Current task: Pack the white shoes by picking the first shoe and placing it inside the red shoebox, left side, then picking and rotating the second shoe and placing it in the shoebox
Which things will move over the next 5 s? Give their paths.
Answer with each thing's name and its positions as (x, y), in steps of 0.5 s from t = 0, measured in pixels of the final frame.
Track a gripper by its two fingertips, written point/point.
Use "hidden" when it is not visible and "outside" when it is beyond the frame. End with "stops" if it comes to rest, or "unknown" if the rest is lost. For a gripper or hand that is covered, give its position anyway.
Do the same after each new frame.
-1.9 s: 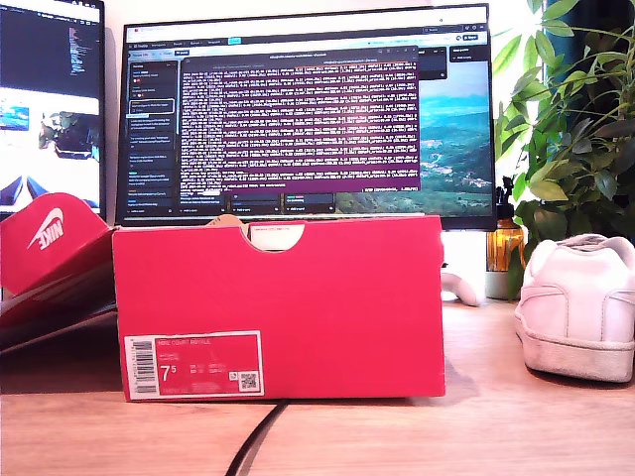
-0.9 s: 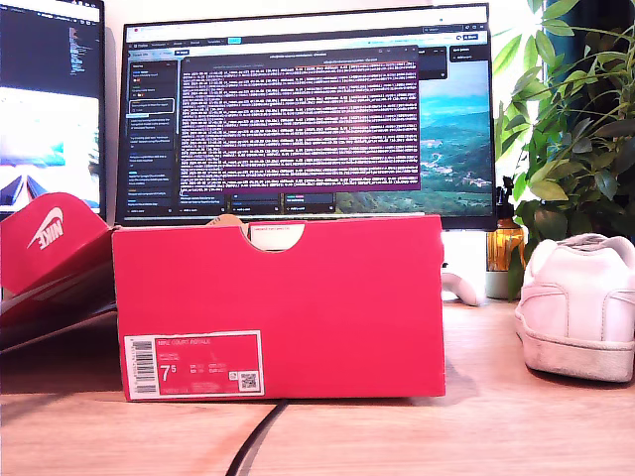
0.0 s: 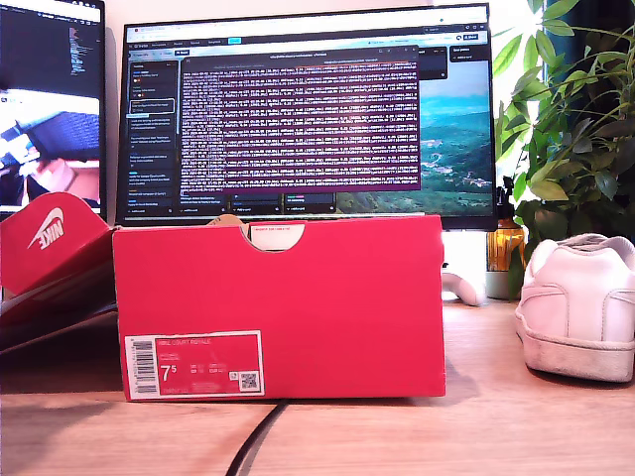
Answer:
white shoe: (579, 307) (579, 307) (579, 307) (559, 280) (538, 252) (504, 224) (411, 191) (319, 159) (284, 194) (276, 260) (263, 285)
left gripper: outside (67, 275)/(74, 267) (105, 308)/(112, 301) (111, 301)/(117, 292) (116, 293)/(122, 282) (121, 287)/(126, 274) stops
right gripper: outside (513, 95)/(521, 99) (577, 178)/(594, 184) (541, 197)/(558, 200) (504, 216)/(522, 216) (456, 222)/(476, 220) (367, 174)/(388, 178) (277, 127)/(300, 136) (238, 178)/(261, 185) (233, 241)/(253, 247) (232, 232)/(266, 248)

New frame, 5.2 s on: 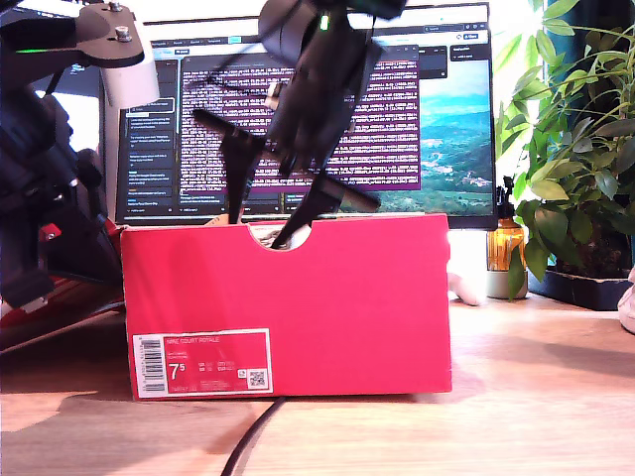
right gripper: (231, 228)/(271, 248) (360, 197)/(397, 205) (448, 179)/(490, 180) (477, 179)/(532, 182) (493, 174)/(555, 177) (491, 159)/(547, 162) (507, 128)/(567, 137) outside outside outside outside

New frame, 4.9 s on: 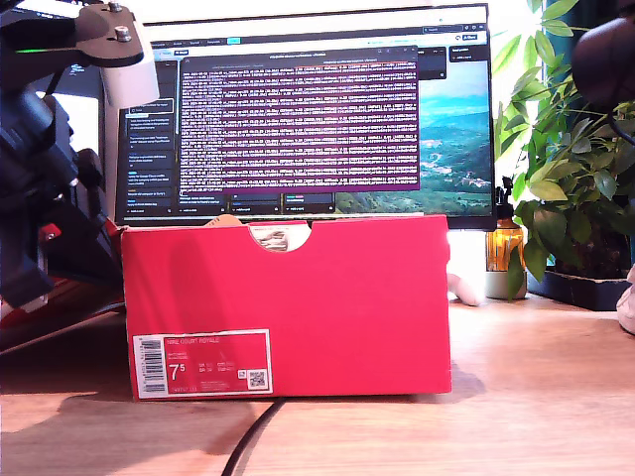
white shoe: (630, 302) (627, 304) (627, 304) hidden hidden (580, 222) (541, 64) (435, 12) (363, 89) (360, 152) (357, 214)
right gripper: outside outside outside outside outside outside outside outside (426, 45)/(437, 42) (406, 109)/(416, 106) (386, 174)/(396, 170)

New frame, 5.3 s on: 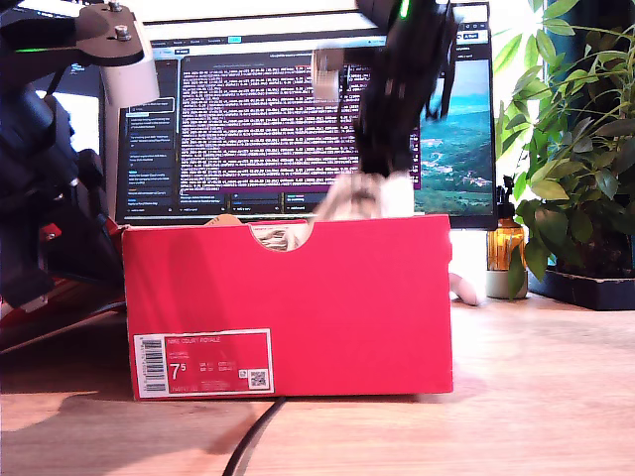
left gripper: (121, 287)/(126, 276) (122, 286)/(127, 276) (124, 286)/(129, 276) (125, 286)/(130, 277) (126, 285)/(131, 276) (101, 311)/(107, 303) (109, 175)/(116, 167) (86, 54)/(94, 44) (51, 65)/(58, 58) (24, 121)/(30, 113) outside
right gripper: (374, 212)/(384, 208) (373, 200)/(383, 194) (372, 188)/(381, 180) (376, 166)/(385, 158) (417, 128)/(423, 125) (438, 139)/(445, 137) (444, 133)/(451, 133) (523, 72)/(529, 69) (550, 85)/(556, 83) outside outside

